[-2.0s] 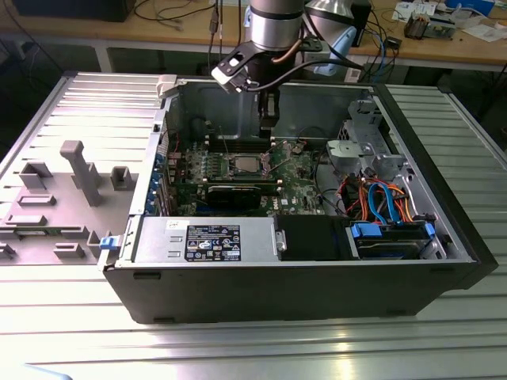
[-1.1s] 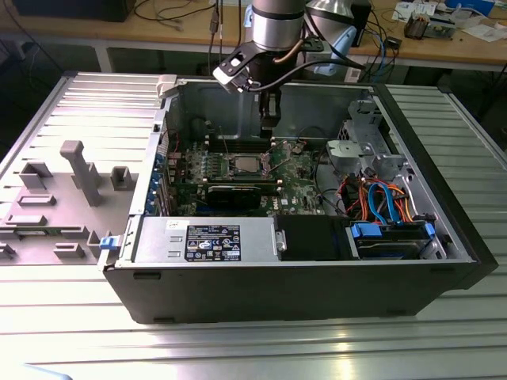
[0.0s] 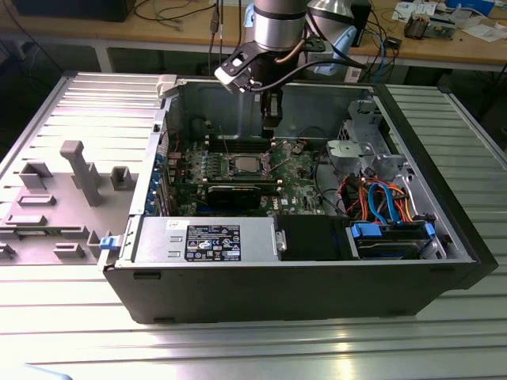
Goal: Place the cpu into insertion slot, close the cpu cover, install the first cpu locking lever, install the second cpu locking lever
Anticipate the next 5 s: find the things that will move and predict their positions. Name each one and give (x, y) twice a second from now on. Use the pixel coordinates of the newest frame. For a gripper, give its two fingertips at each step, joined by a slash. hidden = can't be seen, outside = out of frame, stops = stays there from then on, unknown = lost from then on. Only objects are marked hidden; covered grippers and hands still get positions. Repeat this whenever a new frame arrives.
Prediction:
gripper: (266, 146)/(266, 145) (267, 146)/(267, 145) (267, 146)/(267, 146) (267, 146)/(267, 146) (270, 146)/(270, 146) (271, 146)/(271, 146) (271, 146)/(271, 146) (271, 146)/(271, 146) (274, 147)/(274, 146) (279, 148)/(279, 147) (286, 150)/(286, 150)

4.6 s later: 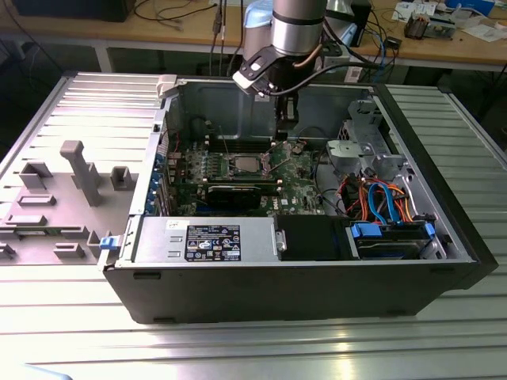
gripper: (280, 148)/(280, 148) (287, 151)/(287, 150) (293, 152)/(293, 152) (299, 154)/(299, 154) (300, 157)/(300, 157) (300, 160)/(300, 160) (297, 160)/(297, 160) stops

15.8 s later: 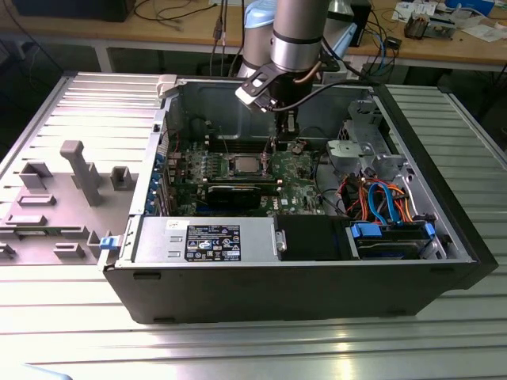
metal CPU socket cover: (268, 154) (267, 154) (267, 154) (266, 154) (265, 154) (264, 154) (263, 154) (262, 154) (258, 157) (255, 159) (251, 162)
gripper: (280, 158)/(280, 158) (279, 158)/(279, 158) (278, 158)/(278, 158) (278, 158)/(278, 158) (277, 158)/(277, 158) (276, 158)/(276, 158) (275, 158)/(275, 158) (273, 158)/(273, 158) stops

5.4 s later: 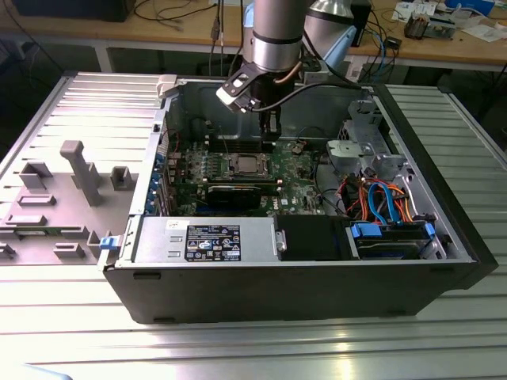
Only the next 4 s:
gripper: (266, 158)/(266, 158) (263, 159)/(263, 159) (260, 159)/(260, 159) (256, 159)/(256, 159) (251, 160)/(251, 160) (248, 161)/(248, 161) (244, 162)/(244, 162) (240, 164)/(240, 164) (240, 164)/(240, 164)

